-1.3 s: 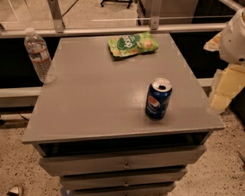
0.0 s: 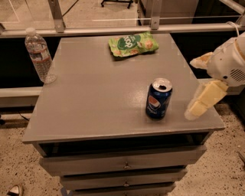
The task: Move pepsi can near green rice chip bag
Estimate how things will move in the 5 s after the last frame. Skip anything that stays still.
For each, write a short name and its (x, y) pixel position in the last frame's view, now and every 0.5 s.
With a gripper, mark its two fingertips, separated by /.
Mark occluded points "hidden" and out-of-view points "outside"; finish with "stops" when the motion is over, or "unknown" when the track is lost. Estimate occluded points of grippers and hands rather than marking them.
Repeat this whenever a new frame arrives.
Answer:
blue pepsi can: (158, 99) (158, 99) (158, 99) (158, 95) (168, 85) (182, 70) (184, 59) (178, 48) (170, 33) (166, 35) (162, 37)
robot gripper: (188, 116)/(191, 63) (165, 115)/(173, 66) (149, 113)/(159, 70) (147, 105)/(155, 74) (155, 91)/(163, 66) (167, 75)/(177, 51) (168, 62)/(179, 40) (164, 51)/(175, 30) (157, 34)/(168, 15) (153, 36)/(164, 19) (150, 37)/(161, 22)

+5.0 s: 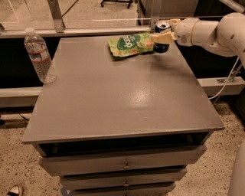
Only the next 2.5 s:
blue pepsi can: (162, 37) (160, 39) (160, 42) stops
robot gripper: (150, 37)/(161, 22) (148, 39)/(160, 25) (147, 41)/(159, 26) (146, 48)/(168, 24) (153, 48)/(179, 19) (160, 46)/(188, 14)

